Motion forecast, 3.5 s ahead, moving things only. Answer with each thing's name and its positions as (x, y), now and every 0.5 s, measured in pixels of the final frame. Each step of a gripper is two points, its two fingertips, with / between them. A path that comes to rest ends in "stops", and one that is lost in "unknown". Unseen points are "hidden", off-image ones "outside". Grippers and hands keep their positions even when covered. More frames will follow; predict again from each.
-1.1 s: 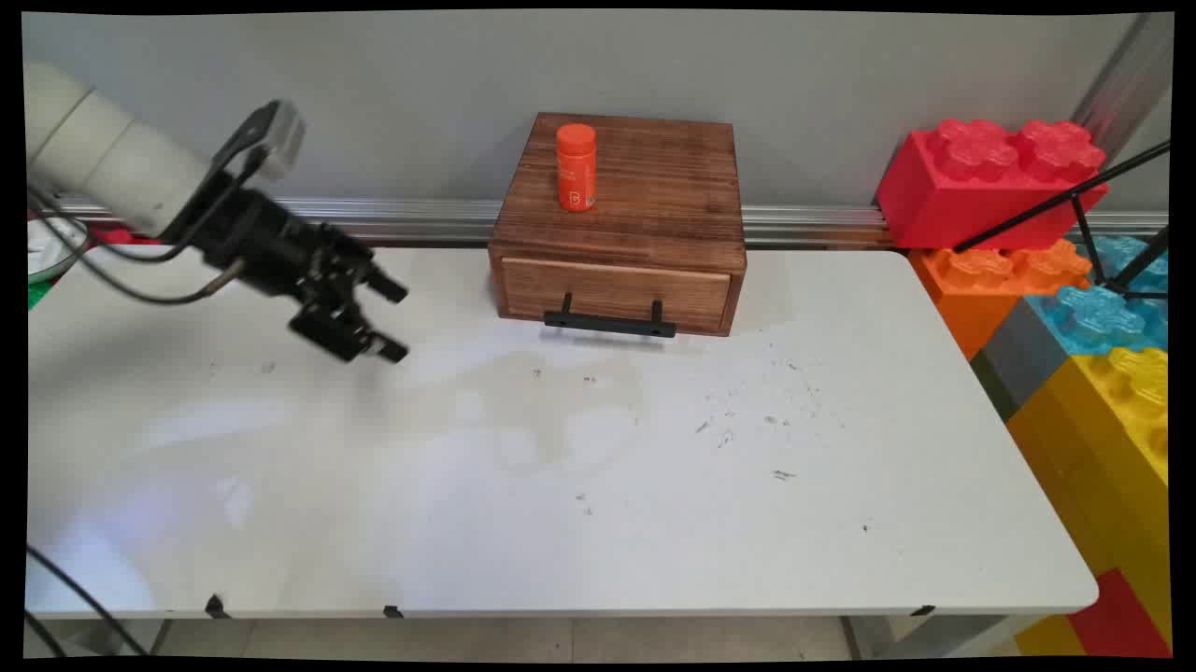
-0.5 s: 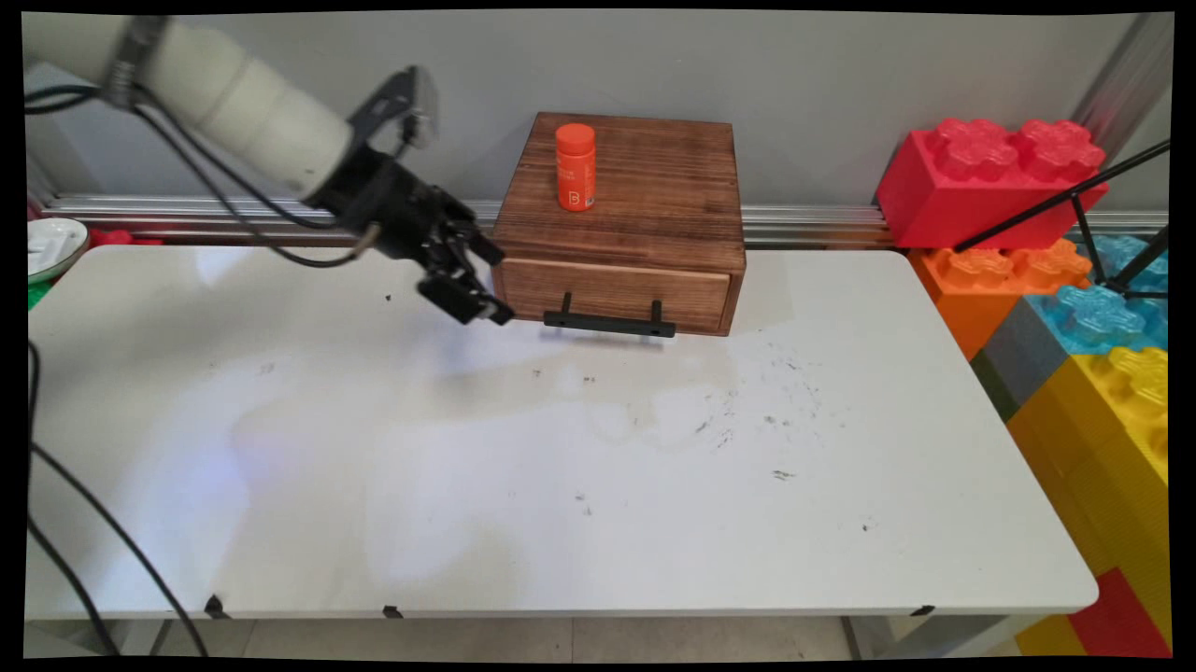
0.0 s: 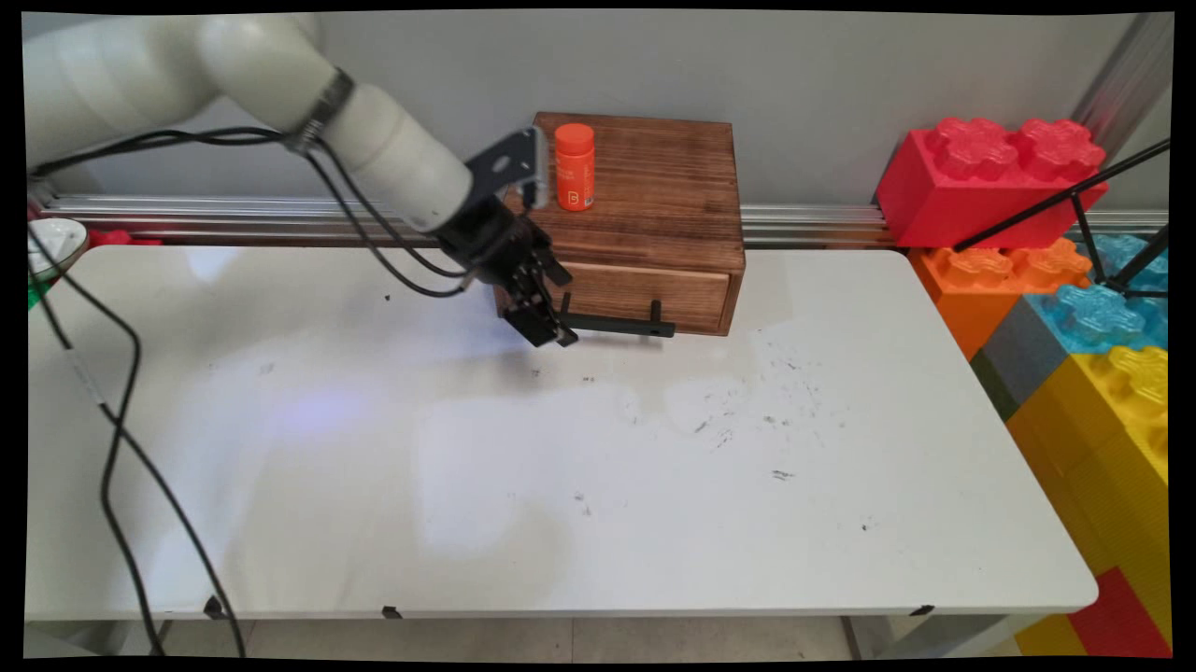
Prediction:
wooden drawer with black handle: (613, 297) (613, 297) (613, 297) (613, 297) (613, 307) (612, 321) (610, 337) (609, 351)
black robot gripper: (566, 280)/(574, 340) (581, 293)/(587, 354) (596, 305)/(600, 368) (609, 318)/(613, 382) (608, 336)/(613, 402) (602, 366)/(605, 437) (595, 399)/(595, 475) (589, 429)/(587, 510)

